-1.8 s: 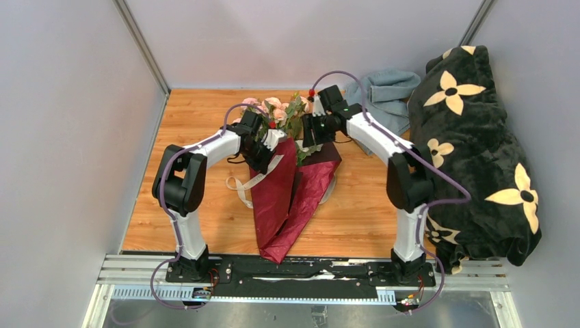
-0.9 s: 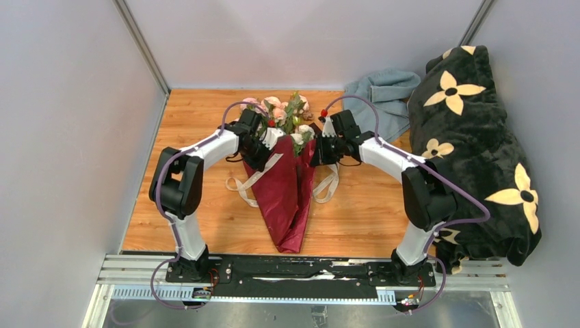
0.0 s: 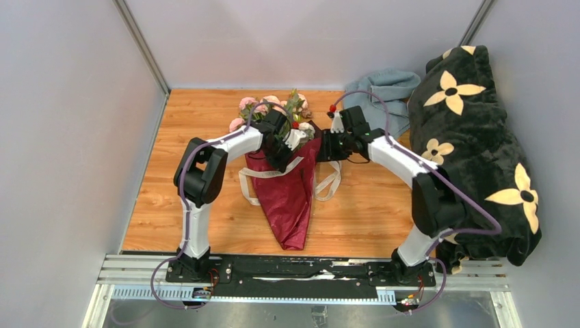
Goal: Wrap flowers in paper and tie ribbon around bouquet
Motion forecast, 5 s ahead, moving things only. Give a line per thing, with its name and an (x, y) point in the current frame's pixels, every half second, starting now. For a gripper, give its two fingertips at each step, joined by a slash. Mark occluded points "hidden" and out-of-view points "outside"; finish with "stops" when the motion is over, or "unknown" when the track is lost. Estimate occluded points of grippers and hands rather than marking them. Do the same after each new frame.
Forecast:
robot's left gripper: (285, 171)/(285, 171) (284, 170)/(285, 171) (284, 170)/(284, 171) (284, 170)/(284, 170) (284, 170)/(284, 170) (274, 153)/(274, 154) (287, 145)/(287, 145) (314, 147)/(314, 147) (313, 141)/(313, 141) (308, 131)/(308, 131) (308, 133)/(308, 133)
robot's right gripper: (316, 160)/(323, 160) (317, 194)/(325, 190) (326, 196)/(326, 196) (340, 159)/(340, 159) (283, 141)/(283, 141) (284, 171)/(284, 171) (267, 156)/(267, 156) (264, 167)/(266, 167) (288, 154)/(294, 153) (305, 163)/(311, 159) (294, 146)/(298, 144)

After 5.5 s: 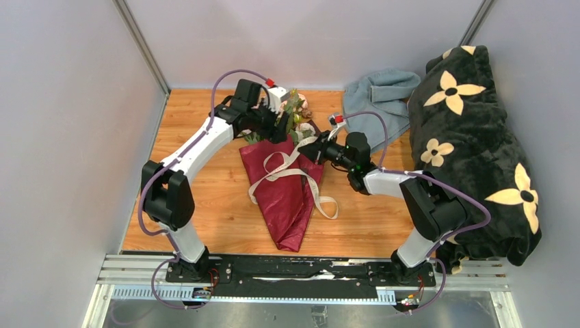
robot's left gripper: (275, 130)/(288, 139) (264, 162)/(267, 164) (268, 153)/(268, 153) (228, 166)/(231, 168) (245, 157)/(253, 171) (269, 175)/(271, 190) (272, 172)/(272, 172) (275, 164)/(275, 164) stops
robot's right gripper: (298, 148)/(298, 148) (299, 153)/(299, 153) (291, 147)/(291, 147) (293, 158)/(293, 158) (289, 161)/(289, 161) (288, 160)/(288, 160) (286, 168)/(286, 168) (292, 187)/(297, 184) (312, 172)/(317, 169) (285, 204)/(287, 199) (287, 197)/(291, 188)

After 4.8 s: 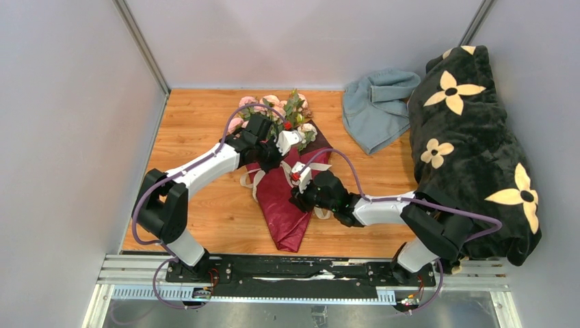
robot's right gripper: (288, 200)/(292, 195) (288, 186)/(293, 176) (284, 175)/(289, 166) (271, 178)/(271, 178) (274, 192)/(276, 191) (298, 172)/(305, 169) (276, 206)/(280, 200) (279, 180)/(289, 175) (282, 168)/(296, 163) (276, 166)/(287, 161) (282, 163)/(282, 163)

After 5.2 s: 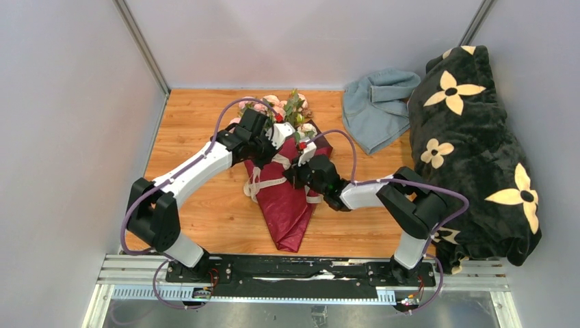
bunch of pink flowers: (275, 120) (275, 120) (275, 120) (275, 120) (274, 119) (273, 117) (270, 112) stops
dark red wrapping paper: (287, 185) (287, 185) (287, 185) (287, 184) (288, 182) (290, 176) (286, 167) stops
robot's left gripper: (271, 161)/(271, 162) (252, 155)/(261, 170) (241, 180)/(248, 189) (229, 170)/(229, 170) (202, 161)/(202, 161) (159, 167)/(159, 167) (137, 170)/(137, 170) (130, 179)/(130, 179) (131, 180)/(131, 180) (159, 157)/(160, 158) (221, 167)/(229, 190)
robot's right gripper: (283, 172)/(283, 172) (292, 189)/(292, 189) (294, 193)/(294, 193) (300, 191)/(300, 191) (352, 188)/(352, 188) (377, 183)/(377, 183) (386, 185)/(386, 185) (387, 186)/(387, 186) (387, 185)/(387, 185) (350, 160)/(350, 160) (329, 152)/(329, 152)

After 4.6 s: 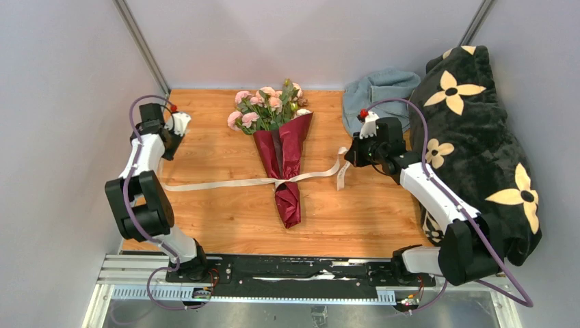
cream ribbon: (268, 181) (270, 180) (270, 179) (269, 181) (268, 184) (269, 185) (271, 184) (273, 183) (284, 185) stops
robot's left gripper: (163, 154)/(169, 156) (224, 168)/(231, 191) (237, 176)/(240, 185) (246, 181)/(246, 181) (267, 170)/(267, 170) (272, 166)/(272, 166) (274, 162)/(274, 162) (264, 152)/(272, 166) (225, 177)/(232, 202) (252, 169)/(261, 189) (267, 168)/(278, 180)
robot's right gripper: (346, 157)/(346, 157) (329, 153)/(329, 153) (329, 157)/(329, 157) (333, 171)/(336, 170) (296, 180)/(305, 168) (266, 177)/(272, 165) (263, 172)/(263, 171) (264, 173)/(264, 173) (262, 174)/(262, 174) (260, 174)/(260, 174) (263, 164)/(263, 164)

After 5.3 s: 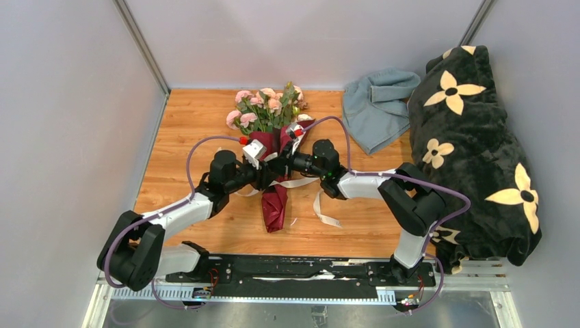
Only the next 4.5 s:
cream ribbon: (285, 185) (285, 183) (284, 183) (277, 177) (271, 173) (267, 176) (263, 179) stops
robot's left gripper: (273, 169)/(279, 175) (275, 173)/(275, 173) (274, 174)/(274, 174) (273, 175)/(273, 175) (273, 182)/(273, 182) (272, 187)/(272, 187) (272, 186)/(272, 186) (272, 186)/(272, 186) (272, 186)/(272, 186) (268, 181)/(275, 191)
robot's right gripper: (263, 164)/(263, 164) (278, 166)/(286, 159) (316, 204)/(331, 200) (321, 200)/(321, 200) (256, 115)/(256, 115) (223, 153)/(231, 141) (284, 191)/(277, 167) (279, 195)/(269, 177) (274, 188)/(272, 184) (273, 187)/(273, 187)

